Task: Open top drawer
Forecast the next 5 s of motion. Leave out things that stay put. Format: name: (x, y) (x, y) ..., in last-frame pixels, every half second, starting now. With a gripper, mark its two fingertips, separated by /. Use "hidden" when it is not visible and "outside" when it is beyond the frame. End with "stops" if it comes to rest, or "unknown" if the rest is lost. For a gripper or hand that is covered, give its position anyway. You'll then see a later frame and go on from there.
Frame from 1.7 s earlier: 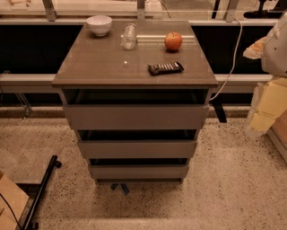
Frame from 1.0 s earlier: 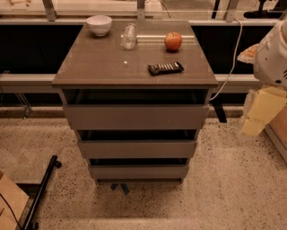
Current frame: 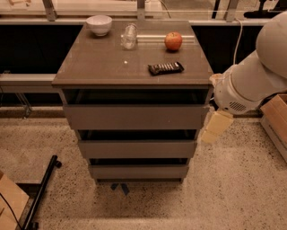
robot gripper: (211, 79)/(204, 143) (201, 84)/(192, 143) (191, 90)/(180, 144) (183, 97)/(171, 145) (181, 98)/(169, 144) (180, 96)/(166, 141) (178, 97)/(163, 137) (177, 99)/(163, 134) (176, 101)/(165, 128) (176, 103)/(167, 122) (176, 103)/(168, 120)

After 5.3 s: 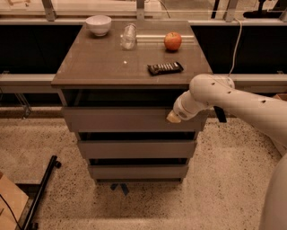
grey top drawer: (135, 108) (135, 108) (135, 108) (135, 108) (135, 108) (135, 112) (135, 113) stops
robot gripper: (176, 103)/(168, 119) (176, 103)/(168, 119) (176, 103)/(168, 119) (176, 103)/(166, 123) (176, 101)/(162, 134) (177, 108)/(167, 127) (176, 110)/(170, 123) (176, 110)/(170, 123) (176, 110)/(170, 123) (177, 110)/(166, 134) (175, 115)/(168, 134)

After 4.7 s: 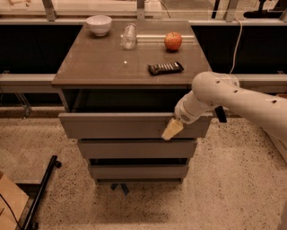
grey top drawer: (135, 113) (135, 116) (135, 117) (135, 118) (135, 118) (135, 118) (135, 119) (135, 122) (135, 124) (135, 127) (135, 129)
robot gripper: (177, 110)/(165, 138) (175, 117)/(170, 132) (174, 120)/(171, 130) (174, 120)/(171, 130) (174, 120)/(171, 130) (176, 117)/(171, 146) (178, 120)/(176, 155) (180, 127)/(180, 157) (180, 131)/(181, 154) (181, 135)/(185, 164) (181, 137)/(187, 169)

